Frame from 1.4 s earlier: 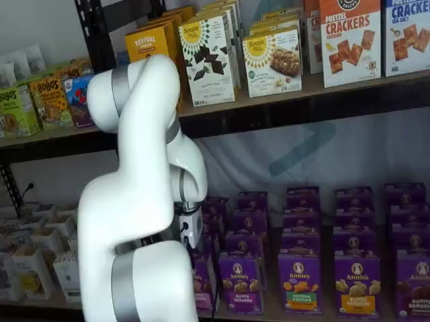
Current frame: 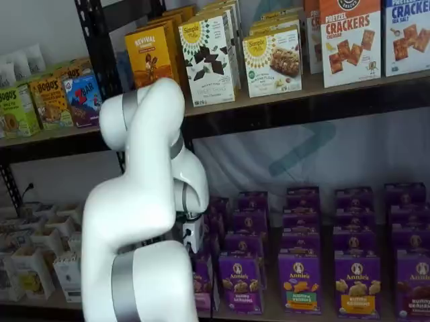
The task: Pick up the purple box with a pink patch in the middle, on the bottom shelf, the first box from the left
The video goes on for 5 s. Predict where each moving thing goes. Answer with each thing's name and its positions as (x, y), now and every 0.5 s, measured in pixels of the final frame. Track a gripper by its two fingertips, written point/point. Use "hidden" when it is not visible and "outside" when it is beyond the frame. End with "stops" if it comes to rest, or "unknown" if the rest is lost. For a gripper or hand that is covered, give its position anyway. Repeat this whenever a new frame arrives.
gripper: (192, 269)/(199, 249) (194, 273)/(202, 254) (193, 282)/(200, 262) (193, 284)/(199, 266) (194, 283)/(199, 267) (195, 282)/(199, 268) (195, 281)/(199, 268) (196, 280)/(199, 270) stops

